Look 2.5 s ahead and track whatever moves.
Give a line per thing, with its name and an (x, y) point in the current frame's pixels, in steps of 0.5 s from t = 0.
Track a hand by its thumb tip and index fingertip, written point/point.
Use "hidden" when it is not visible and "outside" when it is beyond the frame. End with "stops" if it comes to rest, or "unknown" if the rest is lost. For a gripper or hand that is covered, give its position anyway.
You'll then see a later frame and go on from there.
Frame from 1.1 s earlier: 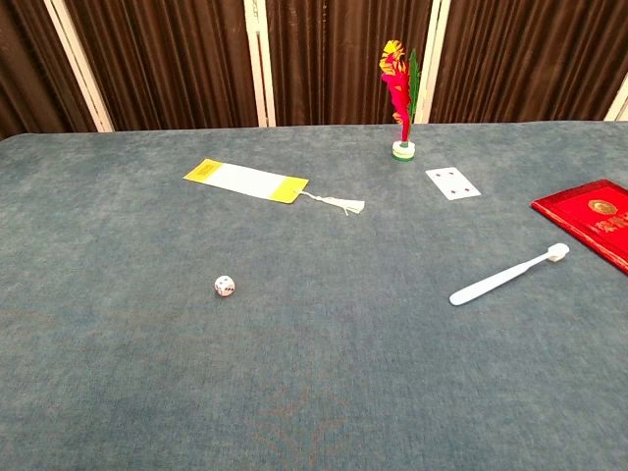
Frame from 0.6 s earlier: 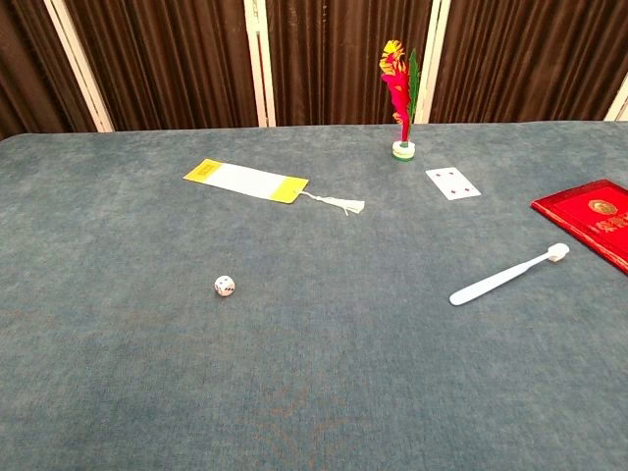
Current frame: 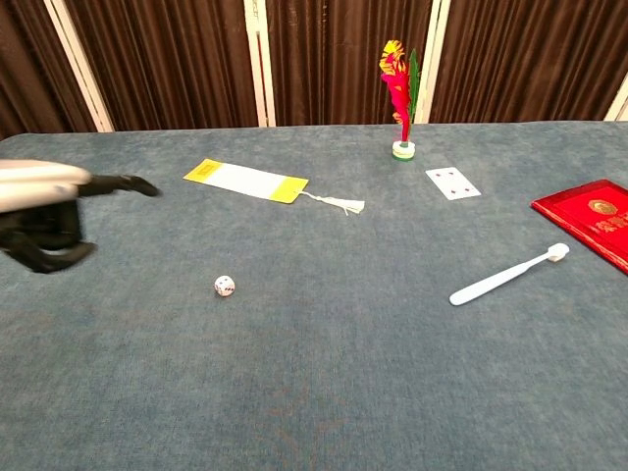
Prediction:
left robot hand: (95, 245)/(160, 193) (168, 300)/(232, 253) (162, 315)/(221, 269) (155, 323)/(212, 278) (138, 326)/(195, 282) outside

